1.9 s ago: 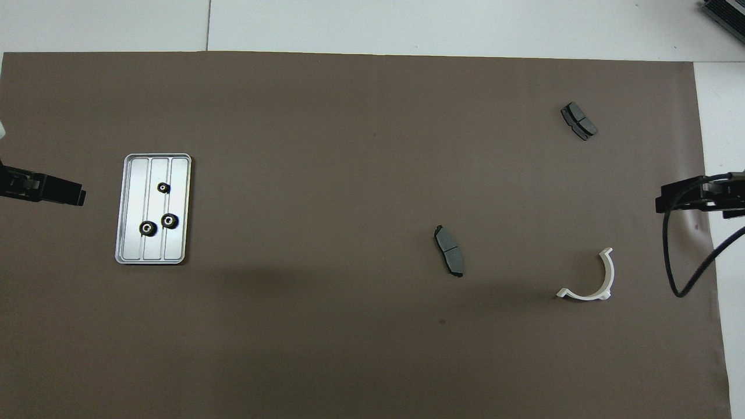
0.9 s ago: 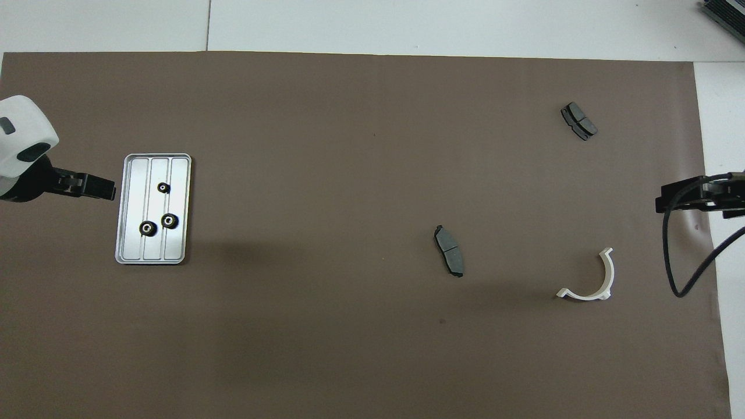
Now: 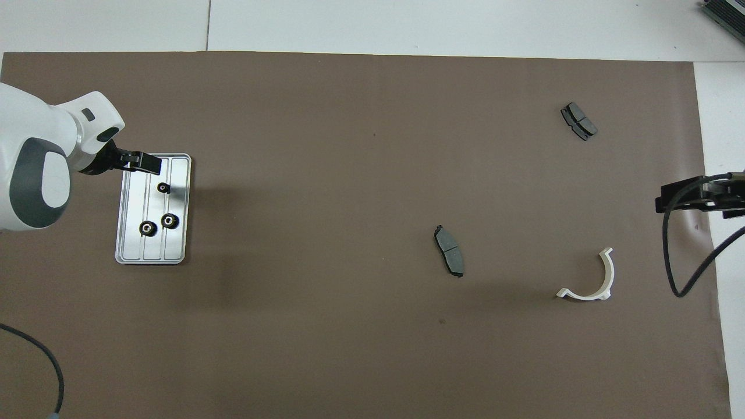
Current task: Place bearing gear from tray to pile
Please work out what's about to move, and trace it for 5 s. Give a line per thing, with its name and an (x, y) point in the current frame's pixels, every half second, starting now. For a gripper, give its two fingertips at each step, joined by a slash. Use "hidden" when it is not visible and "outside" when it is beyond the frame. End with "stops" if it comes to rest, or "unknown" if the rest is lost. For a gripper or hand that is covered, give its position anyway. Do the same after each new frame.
small black bearing gear: (163, 187) (163, 187) (163, 187) (163, 187) (163, 187) (163, 187) (154, 179) (211, 170) hidden hidden hidden
robot's left gripper: (156, 167)/(112, 163) (169, 168)/(128, 163) (175, 179)/(138, 175) (174, 187)/(145, 184) (170, 188)/(150, 186) (166, 188)/(156, 187) (162, 183)/(151, 182) (196, 166)/(185, 166) (312, 197)/(301, 198) (362, 219)/(351, 220) (365, 203)/(327, 206)

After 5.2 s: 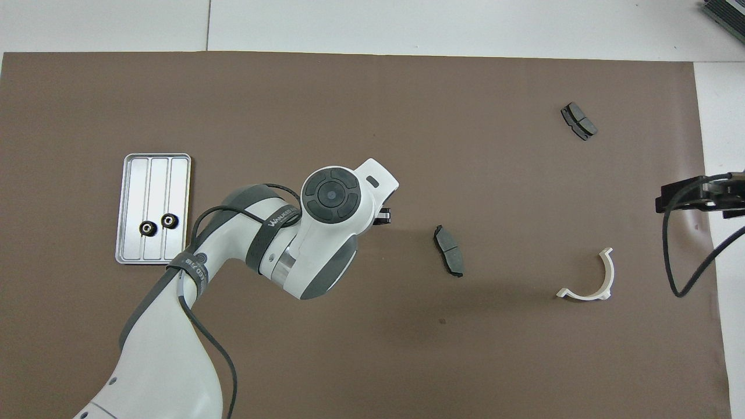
black bearing gear: (148, 228) (148, 228) (148, 228) (148, 228) (148, 228) (148, 228) (148, 228) (148, 226) (147, 217) (146, 193) (162, 168)
robot's left gripper: (326, 175)/(284, 183) (182, 160)/(138, 164) (161, 197)/(119, 196) (157, 207)/(116, 221) (157, 198)/(126, 225) (158, 202)/(133, 232) (157, 208)/(140, 233) (153, 211)/(143, 229) (152, 211)/(144, 225) (144, 183)/(136, 196) (163, 155)/(155, 169)
robot's right gripper: (725, 210)/(661, 205) (725, 210)/(661, 205) (725, 210)/(661, 205) (725, 210)/(661, 205) (725, 210)/(661, 205) (725, 210)/(661, 205) (629, 197)/(571, 194) (454, 199)/(405, 194) (386, 207)/(345, 203) (376, 213)/(338, 211) (372, 218)/(345, 217)

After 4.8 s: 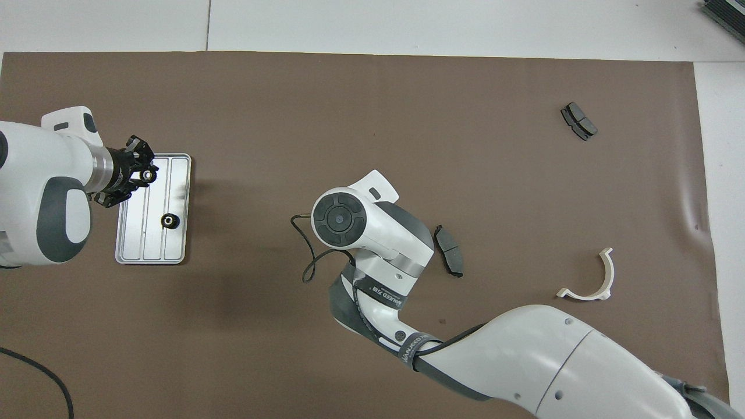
black bearing gear: (148, 176) (176, 159) (195, 161) (208, 162) hidden hidden hidden hidden (377, 232) stops
robot's left gripper: (152, 164)/(144, 177) (180, 149)/(171, 163) (198, 151)/(187, 163) (210, 153)/(197, 163) (269, 166)/(254, 172) (353, 194)/(338, 195) (376, 218)/(361, 218) (393, 223)/(356, 222) (289, 167)/(246, 172) (216, 189)/(172, 188) (176, 201)/(134, 201)
robot's right gripper: (372, 216)/(343, 214) (373, 222)/(346, 221) (364, 222)/(349, 222) (362, 215)/(352, 214) (449, 168)/(437, 167) (553, 162)/(543, 163) (572, 171)/(562, 172) (577, 172)/(564, 174) (593, 158)/(553, 163) (520, 163)/(477, 159) (437, 196)/(392, 189)

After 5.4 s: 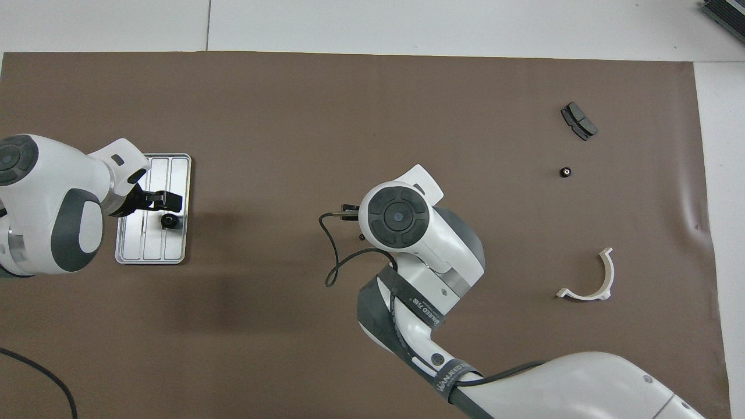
black bearing gear: (170, 220) (170, 220) (170, 220) (170, 220) (170, 220) (169, 218) (165, 207) (244, 190) hidden (361, 213) (361, 213)
robot's left gripper: (174, 205)/(132, 206) (175, 212)/(142, 213) (176, 216)/(147, 217) (177, 218)/(153, 219) (177, 219)/(158, 220) (175, 218)/(160, 219) (183, 187)/(168, 188) (283, 186)/(268, 187) (363, 207)/(348, 208) (369, 186)/(328, 188) (202, 138)/(152, 152)
robot's right gripper: (402, 219)/(360, 217) (398, 225)/(359, 225) (394, 233)/(356, 234) (395, 232)/(366, 233) (386, 232)/(371, 232) (393, 222)/(378, 221) (490, 191)/(472, 191) (563, 205)/(547, 208) (570, 218)/(555, 221) (578, 218)/(548, 224) (576, 187)/(533, 193)

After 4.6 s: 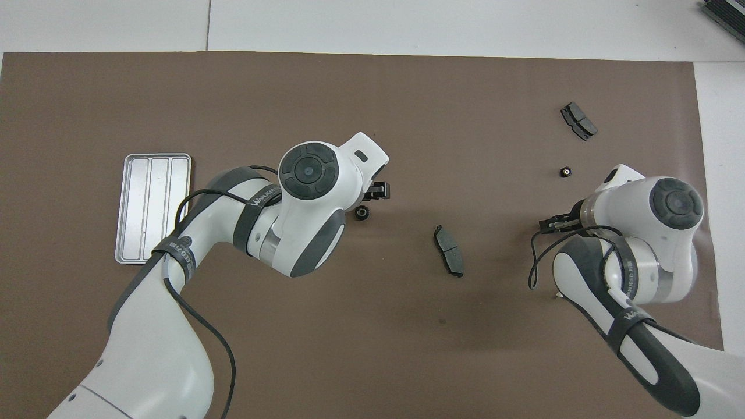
black bearing gear: (361, 213) (361, 213) (361, 213) (361, 213) hidden hidden hidden hidden hidden hidden (523, 185)
robot's left gripper: (348, 171)/(304, 176) (169, 150)/(117, 163) (88, 188)/(24, 199) (94, 188)/(27, 197) (98, 182)/(33, 189) stops
robot's right gripper: (583, 213)/(546, 221) (562, 181)/(518, 186) (470, 175)/(425, 174) (389, 195)/(348, 192) (382, 210)/(343, 209) (377, 214)/(349, 213) (370, 212)/(355, 212) (384, 196)/(369, 195) (477, 164)/(461, 163) (527, 176)/(512, 176) (531, 185)/(517, 185)

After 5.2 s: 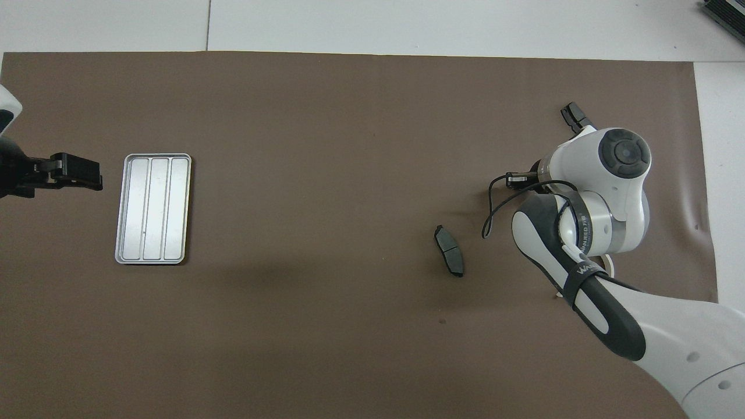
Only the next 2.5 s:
robot's right gripper: (534, 186)/(515, 185) (567, 165)/(525, 164) (609, 156)/(559, 153) (712, 195)/(651, 186) (710, 213)/(647, 205) (712, 209)/(648, 202)

